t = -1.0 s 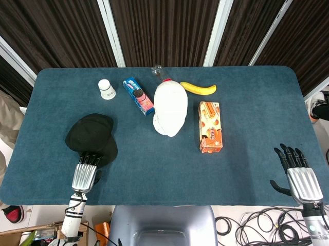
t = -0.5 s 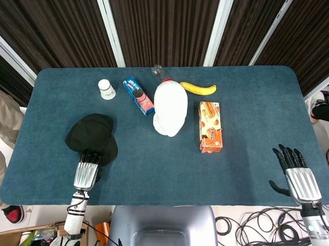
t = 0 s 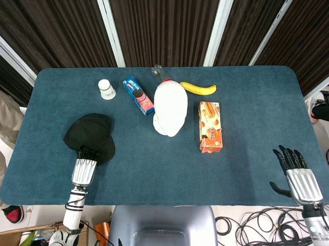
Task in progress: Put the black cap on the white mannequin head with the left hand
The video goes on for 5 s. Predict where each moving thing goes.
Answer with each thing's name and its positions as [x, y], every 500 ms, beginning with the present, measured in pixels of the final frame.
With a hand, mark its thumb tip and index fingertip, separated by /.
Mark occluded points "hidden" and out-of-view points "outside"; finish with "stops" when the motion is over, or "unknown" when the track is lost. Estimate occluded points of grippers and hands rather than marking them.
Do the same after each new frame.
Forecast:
black cap: [90, 138] [88, 133] [85, 126] [78, 102] [107, 69] [141, 71] [163, 88] [165, 97] [166, 103] [166, 107] [166, 110]
left robot hand: [97, 159]/[97, 152] [93, 155]/[95, 149] [81, 146]/[80, 139] [71, 127]/[69, 121] [97, 103]/[99, 95] [135, 100]/[139, 94] [158, 115]/[163, 110] [162, 126]/[166, 121] [163, 130]/[167, 126] [160, 133]/[169, 122] [148, 142]/[159, 128]
right robot hand: [270, 182]/[273, 150] [270, 182]/[273, 150] [269, 183]/[271, 151] [268, 183]/[270, 151] [267, 181]/[270, 149] [268, 179]/[271, 146] [273, 179]/[278, 146] stops

